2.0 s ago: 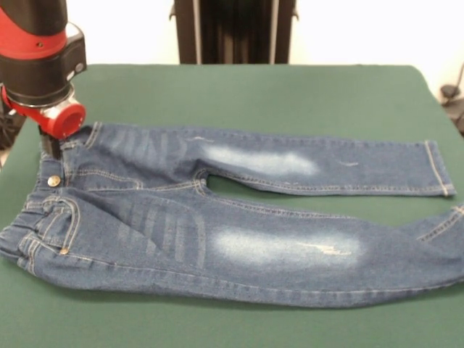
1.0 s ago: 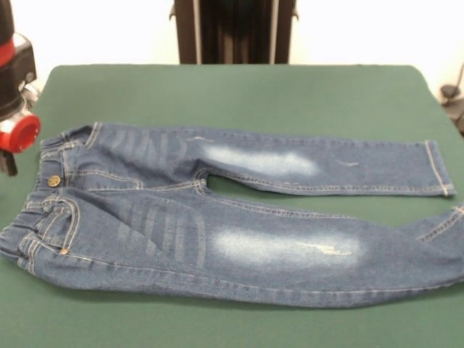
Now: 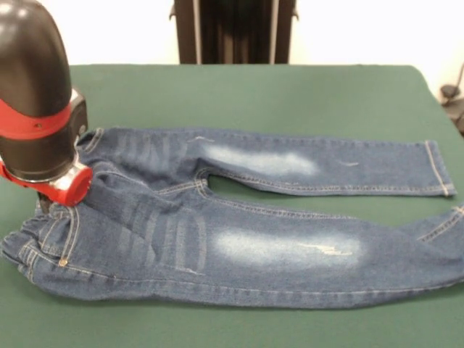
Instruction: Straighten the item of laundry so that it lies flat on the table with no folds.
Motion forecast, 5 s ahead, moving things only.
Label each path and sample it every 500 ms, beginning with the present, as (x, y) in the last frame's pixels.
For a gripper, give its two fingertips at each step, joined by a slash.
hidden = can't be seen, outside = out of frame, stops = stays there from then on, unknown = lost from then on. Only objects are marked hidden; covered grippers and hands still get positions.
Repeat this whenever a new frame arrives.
gripper: (53, 218)/(53, 218) (55, 224)/(55, 224) (51, 220)/(51, 220) (29, 191)/(29, 191) (17, 154)/(17, 154) (29, 150)/(29, 150) (55, 158)/(55, 158) (80, 167)/(80, 167) (93, 163)/(93, 163) (100, 159)/(100, 159) (112, 168)/(112, 168)

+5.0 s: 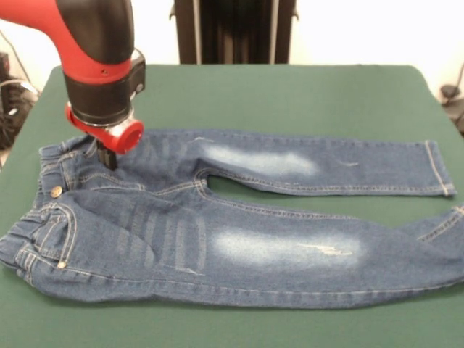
gripper: (109, 170)/(109, 170) (109, 170)/(109, 170) (108, 166)/(108, 166) (115, 146)/(115, 146) (122, 137)/(122, 137) (118, 136)/(118, 136) (124, 142)/(124, 142) (138, 143)/(138, 143) (128, 151)/(128, 151) (104, 185)/(104, 185) (97, 217)/(97, 217)

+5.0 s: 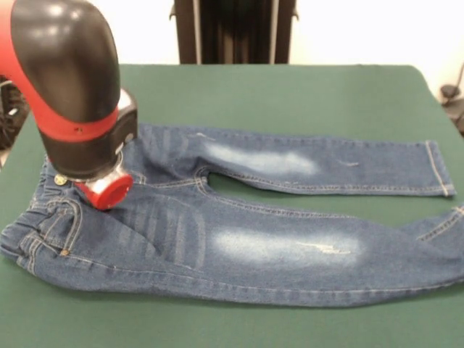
blue jeans: (221, 216) (220, 217) (217, 217) (200, 221) (176, 226) (173, 228) stops
gripper: (97, 212)/(97, 212) (96, 220)/(96, 220) (93, 220)/(93, 220) (62, 232)/(62, 232) (18, 247)/(18, 247) (15, 249)/(15, 249) (21, 244)/(21, 244) (41, 227)/(41, 227) (56, 216)/(56, 216) (47, 212)/(47, 212) (54, 201)/(54, 201)

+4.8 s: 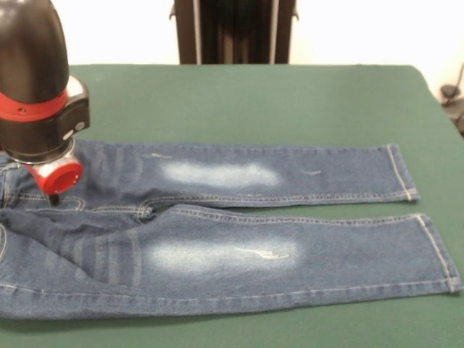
gripper: (49, 205)/(49, 205) (58, 196)/(58, 196) (68, 192)/(68, 192) (68, 193)/(68, 193) (76, 189)/(76, 189) (103, 181)/(103, 181) (120, 175)/(120, 175) (130, 173)/(130, 173) (166, 174)/(166, 174) (178, 180)/(178, 180) (189, 188)/(189, 188)

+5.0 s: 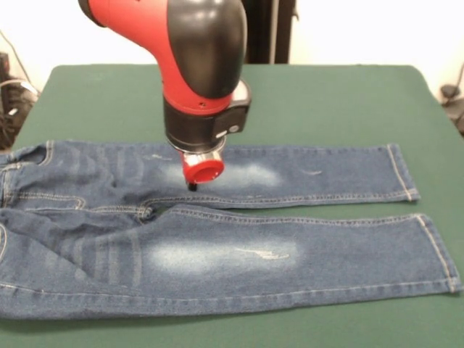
gripper: (189, 188)/(189, 188) (189, 190)/(189, 190) (197, 193)/(197, 193) (204, 195)/(204, 195) (205, 195)/(205, 195) (207, 194)/(207, 194) (211, 190)/(211, 190) (216, 157)/(216, 157) (149, 143)/(149, 143) (50, 189)/(50, 189) (66, 232)/(66, 232)

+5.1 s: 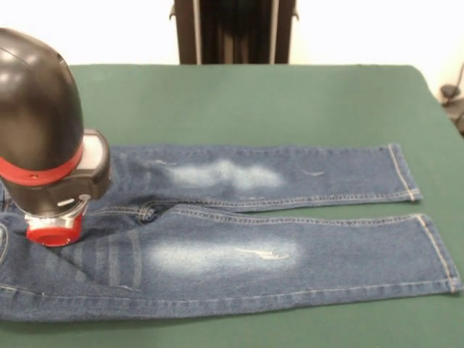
gripper: (67, 236)/(67, 236) (66, 243)/(66, 243) (64, 244)/(64, 244) (63, 245)/(63, 245) (63, 245)/(63, 245) (79, 236)/(79, 236) (110, 208)/(110, 208) (76, 182)/(76, 182) (10, 185)/(10, 185) (22, 219)/(22, 219) (53, 243)/(53, 243)

